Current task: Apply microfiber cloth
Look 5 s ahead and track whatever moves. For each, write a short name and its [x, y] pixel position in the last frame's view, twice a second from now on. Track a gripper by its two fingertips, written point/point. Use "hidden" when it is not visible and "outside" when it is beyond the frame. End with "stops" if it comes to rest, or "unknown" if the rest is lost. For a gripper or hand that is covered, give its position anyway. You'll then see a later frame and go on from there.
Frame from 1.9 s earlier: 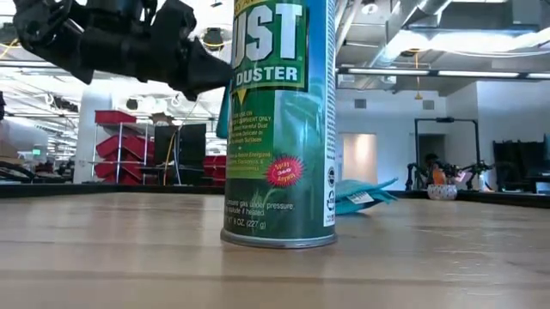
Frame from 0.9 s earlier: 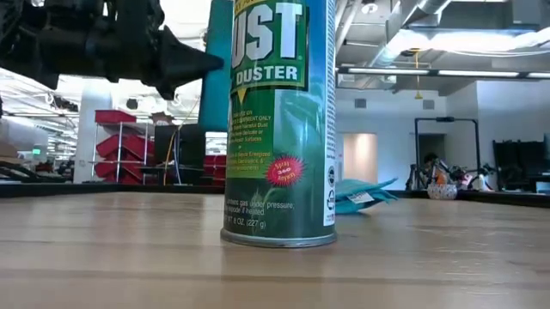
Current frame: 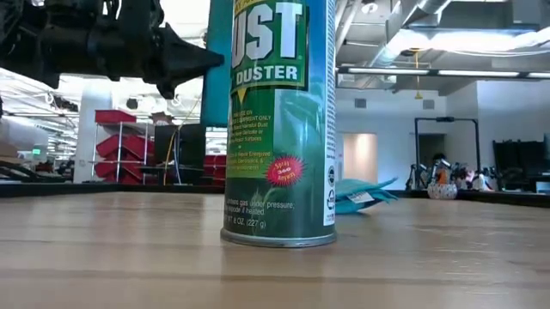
teal tablet: [244, 62] [244, 62] [236, 60] [236, 76] [247, 85] [252, 76] [248, 80] [242, 86] [244, 102] [244, 109] [243, 114]
left gripper: [224, 59]/[222, 58] [224, 60]/[222, 59] [217, 58]/[215, 57] [218, 70]/[216, 70] [231, 79]/[229, 78] [235, 72]/[232, 71] [230, 75]/[228, 74] [224, 82]/[222, 81] [229, 100]/[226, 99] [229, 106]/[227, 105] [229, 110]/[226, 109]
right gripper: outside outside outside outside outside outside outside outside outside [344, 52]/[343, 47] [329, 80]/[326, 72]

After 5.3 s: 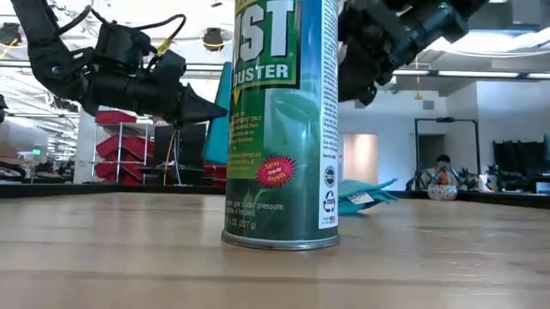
teal tablet: [242, 118] [241, 121] [240, 124] [245, 106] [251, 84] [254, 71] [253, 70] [253, 67] [253, 57] [256, 44] [253, 40]
turquoise microfiber cloth: [335, 197] [321, 195] [307, 193] [293, 143] [279, 82] [271, 39] [268, 41] [269, 29] [267, 47] hidden hidden
left gripper: [228, 112]/[225, 112] [227, 116]/[224, 115] [226, 119]/[224, 118] [230, 103]/[228, 102] [236, 83]/[233, 82] [239, 71]/[236, 70] [238, 71]/[236, 70] [239, 67]/[236, 66] [239, 56]/[236, 55] [241, 43]/[239, 42] [237, 39]/[235, 38]
right gripper: [315, 108]/[309, 96] [312, 148]/[308, 139] [309, 187]/[306, 181] [303, 142]/[301, 137] [296, 76]/[295, 71] [292, 32]/[291, 28] [290, 34]/[290, 30] [290, 22]/[290, 18] [291, 42]/[290, 38] [294, 48]/[293, 43] [293, 40]/[292, 36]

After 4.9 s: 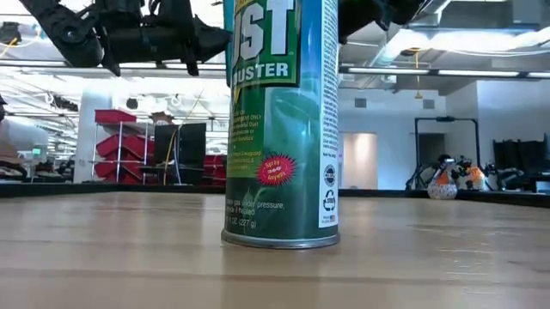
teal tablet: [253, 39] [254, 45] [254, 51] [253, 54] [230, 52] [207, 89] [205, 95] [203, 101] [192, 100] [182, 91] [176, 92]
turquoise microfiber cloth: hidden hidden [268, 13] hidden [316, 81] [396, 166] [437, 192] [415, 186] [409, 184] [402, 119] [418, 144]
left gripper: [237, 38]/[235, 37] [238, 43]/[235, 42] [238, 49]/[235, 48] [237, 52]/[235, 52] [214, 49]/[211, 48] [191, 82]/[188, 81] [191, 87]/[188, 86] [189, 94]/[186, 93] [177, 93]/[175, 92] [163, 85]/[160, 84] [157, 86]/[155, 85]
right gripper: [293, 44]/[292, 39] [291, 25]/[290, 21] [290, 6]/[289, 3] [297, 21]/[296, 17] [325, 70]/[324, 66] [397, 149]/[396, 144] [436, 201]/[433, 197] [417, 182]/[416, 177] [411, 175]/[410, 171] [405, 113]/[404, 109] [415, 132]/[415, 127]

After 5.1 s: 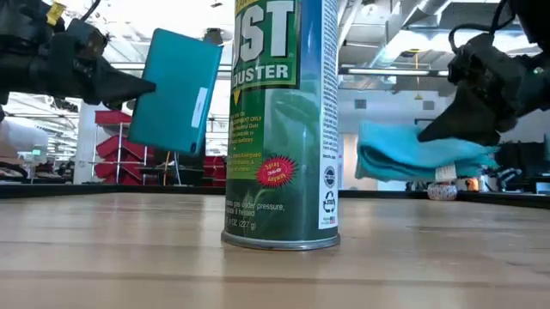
teal tablet: [175, 93] [174, 94] [174, 94] [177, 93] [180, 91] [182, 130] [184, 168] [190, 182] [194, 189] [195, 197] [195, 199]
turquoise microfiber cloth: [423, 154] [400, 97] [419, 204] stops
left gripper: [156, 87]/[154, 86] [155, 88]/[152, 87] [155, 88]/[152, 88] [157, 93]/[155, 90] [160, 98]/[158, 93] [166, 131]/[167, 125] [172, 172]/[174, 165] [179, 187]/[181, 178] [185, 193]/[187, 182] [178, 186]/[189, 172] [150, 90]/[155, 83]
right gripper: [418, 140]/[418, 136] [400, 84]/[400, 79] [411, 108]/[413, 93] [412, 112]/[413, 103] [414, 117]/[413, 113] [414, 120]/[413, 117] [413, 118]/[412, 113] [414, 115]/[412, 110] [416, 116]/[415, 112] [418, 119]/[416, 115] [437, 90]/[436, 87]

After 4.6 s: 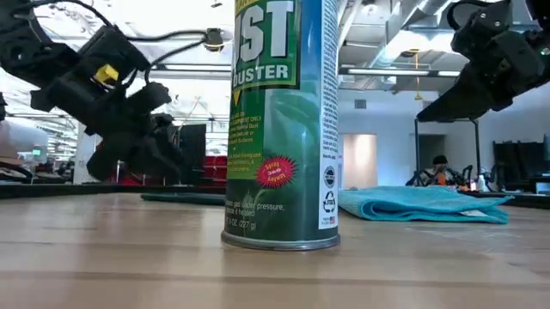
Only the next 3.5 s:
left gripper: [176, 185]/[189, 170] [144, 66]/[146, 61] [144, 55]/[144, 53] [148, 63]/[148, 61] [150, 69]/[150, 67] [150, 71]/[150, 68] [145, 66]/[145, 64] [147, 68]/[147, 65]
right gripper: [418, 119]/[417, 116] [442, 83]/[441, 79] [459, 60]/[458, 57] [451, 65]/[451, 62] [437, 76]/[437, 73] [427, 87]/[427, 84] [422, 99]/[422, 95] [422, 92]/[422, 88]

